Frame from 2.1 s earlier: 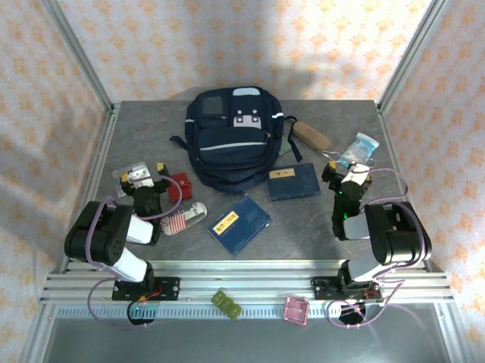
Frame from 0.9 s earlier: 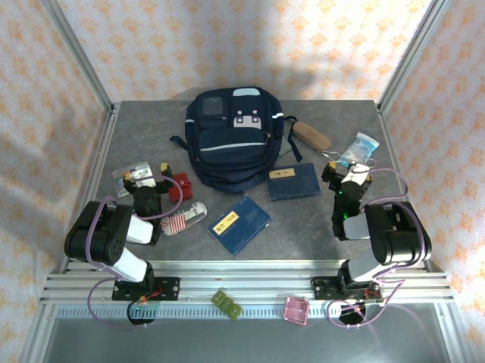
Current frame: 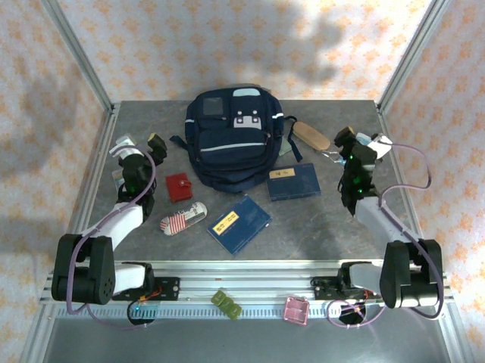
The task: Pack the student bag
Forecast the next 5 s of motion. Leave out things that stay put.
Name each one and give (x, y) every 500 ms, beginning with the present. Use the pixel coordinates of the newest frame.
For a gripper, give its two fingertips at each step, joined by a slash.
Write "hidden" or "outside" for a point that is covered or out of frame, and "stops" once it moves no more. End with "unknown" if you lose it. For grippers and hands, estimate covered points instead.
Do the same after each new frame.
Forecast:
navy backpack: (233, 138) (233, 138) (233, 138) (233, 138) (242, 134) (250, 132) (250, 134) (247, 134) (244, 135) (233, 141) (229, 142)
pale green wallet: (281, 147) (281, 147) (281, 147) (281, 147) (281, 147) (280, 149) (277, 152) (274, 154) (270, 157) (263, 161) (260, 162)
left gripper: (121, 144)/(153, 135) (206, 180)/(213, 179) (230, 188)/(233, 186) (231, 183)/(234, 181) (219, 172)/(222, 171) (206, 154)/(209, 153) (209, 152)/(212, 151) (220, 161)/(224, 160) (230, 170)/(236, 169) (242, 178)/(249, 178) (238, 169)/(247, 169)
right gripper: (348, 128)/(378, 141) (298, 157)/(303, 167) (279, 131)/(285, 140) (275, 107)/(280, 116) (280, 112)/(283, 116) (283, 121)/(285, 124) (279, 130)/(282, 133) (275, 135)/(277, 138) (271, 140)/(273, 143) (264, 144)/(266, 147) (261, 143)/(263, 146)

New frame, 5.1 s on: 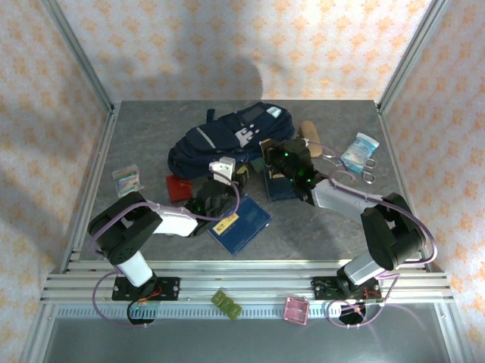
navy backpack: (229, 141) (227, 141) (227, 141) (227, 142) (225, 143) (224, 143) (223, 142) (223, 143) (231, 142) (240, 140) (248, 138)
left gripper: (236, 166)/(246, 166) (233, 164)/(243, 166) (231, 166)/(237, 166) (228, 176)/(234, 177) (235, 181)/(247, 183) (234, 172)/(245, 173) (233, 163)/(243, 164) (234, 163)/(239, 164) (224, 171)/(227, 171) (217, 166)/(220, 166) (212, 157)/(215, 157)
right gripper: (261, 143)/(263, 146) (259, 143)/(261, 146) (260, 143)/(262, 146) (261, 144)/(263, 147) (260, 144)/(262, 147) (258, 144)/(260, 147) (256, 143)/(258, 146) (256, 143)/(258, 146) (270, 139)/(272, 142) (271, 145)/(273, 148) (268, 155)/(271, 158)

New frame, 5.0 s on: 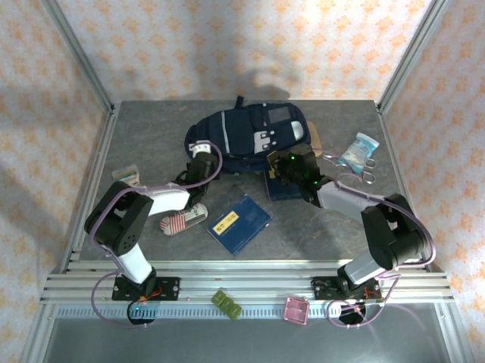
navy backpack: (248, 138) (248, 140) (247, 140) (247, 140) (246, 137) (243, 136) (241, 136) (240, 136) (234, 137) stops
left gripper: (212, 157)/(215, 157) (208, 157)/(215, 156) (206, 179)/(214, 178) (207, 180)/(215, 179) (202, 178)/(215, 177) (199, 176)/(220, 175) (209, 169)/(231, 169) (219, 162)/(234, 162) (223, 165)/(230, 165) (218, 165)/(224, 168) (211, 165)/(216, 168)
right gripper: (268, 155)/(271, 158) (254, 157)/(260, 166) (250, 177)/(257, 188) (253, 185)/(262, 194) (250, 175)/(256, 181) (251, 166)/(258, 172) (252, 164)/(259, 170) (252, 164)/(259, 170) (251, 163)/(257, 169) (250, 163)/(257, 169) (252, 165)/(259, 172)

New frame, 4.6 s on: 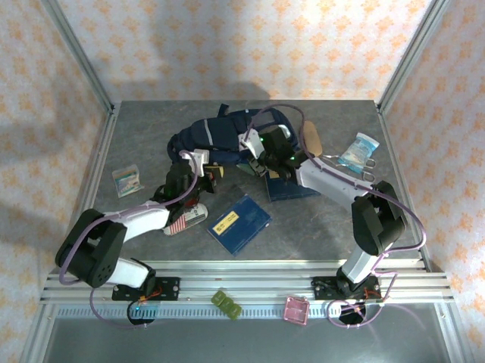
left gripper: (217, 165)/(223, 168) (209, 166)/(214, 168) (220, 170)/(224, 172) (231, 175)/(235, 176) (234, 179)/(238, 180) (232, 182)/(236, 183) (218, 186)/(222, 187) (227, 188)/(237, 190) (232, 182)/(238, 183) (221, 177)/(224, 178) (205, 177)/(208, 178)
right gripper: (250, 163)/(257, 169) (252, 166)/(259, 173) (256, 168)/(263, 176) (260, 170)/(267, 179) (258, 170)/(265, 179) (252, 169)/(259, 178) (258, 164)/(262, 171) (257, 157)/(261, 162) (250, 156)/(254, 161) (248, 154)/(252, 160) (255, 151)/(259, 156)

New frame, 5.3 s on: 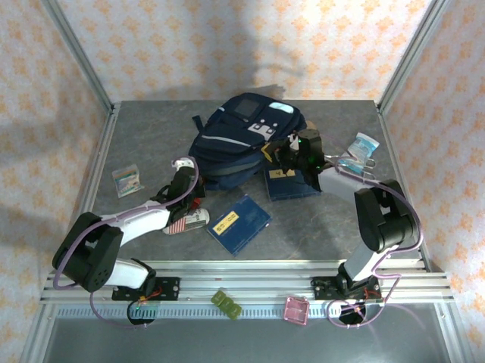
navy backpack: (245, 138) (251, 138) (257, 139) (259, 141) (259, 141) (257, 141) (245, 140) (233, 139) stops
left gripper: (199, 178)/(202, 180) (223, 187)/(226, 188) (229, 185)/(237, 186) (215, 169)/(227, 169) (213, 154)/(218, 154) (213, 157)/(217, 158) (218, 163)/(224, 163) (222, 169)/(230, 169) (222, 179)/(239, 174) (242, 177)/(249, 174) (244, 180)/(248, 179)
right gripper: (262, 149)/(266, 154) (275, 141)/(280, 147) (283, 144)/(287, 153) (281, 159)/(286, 174) (276, 162)/(284, 175) (275, 162)/(282, 173) (274, 157)/(282, 169) (274, 152)/(282, 166) (264, 157)/(278, 175) (263, 161)/(270, 172) (259, 161)/(266, 169)

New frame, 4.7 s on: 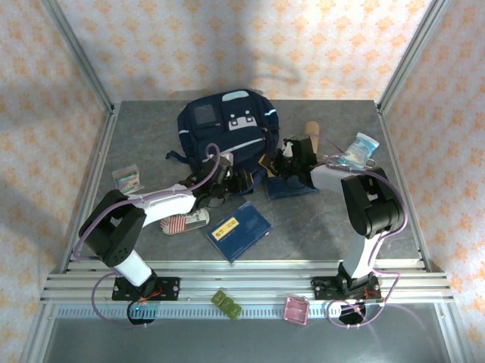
navy backpack: (229, 139) (229, 139) (229, 140) (229, 140) (227, 141) (222, 142) (219, 142) (217, 141) (212, 140) stops
left gripper: (247, 178)/(252, 177) (242, 181)/(246, 180) (230, 180)/(234, 180) (218, 179)/(222, 180) (222, 179)/(225, 180) (236, 179)/(240, 179) (231, 178)/(234, 178) (213, 178)/(216, 178) (195, 165)/(198, 166) (190, 163)/(196, 161) (222, 190)/(228, 188)
right gripper: (259, 161)/(266, 169) (259, 161)/(266, 169) (262, 159)/(269, 168) (265, 158)/(272, 166) (264, 159)/(273, 169) (261, 162)/(273, 177) (258, 165)/(269, 179) (255, 169)/(262, 176) (247, 164)/(258, 175) (248, 160)/(263, 171) (251, 208)/(258, 212)

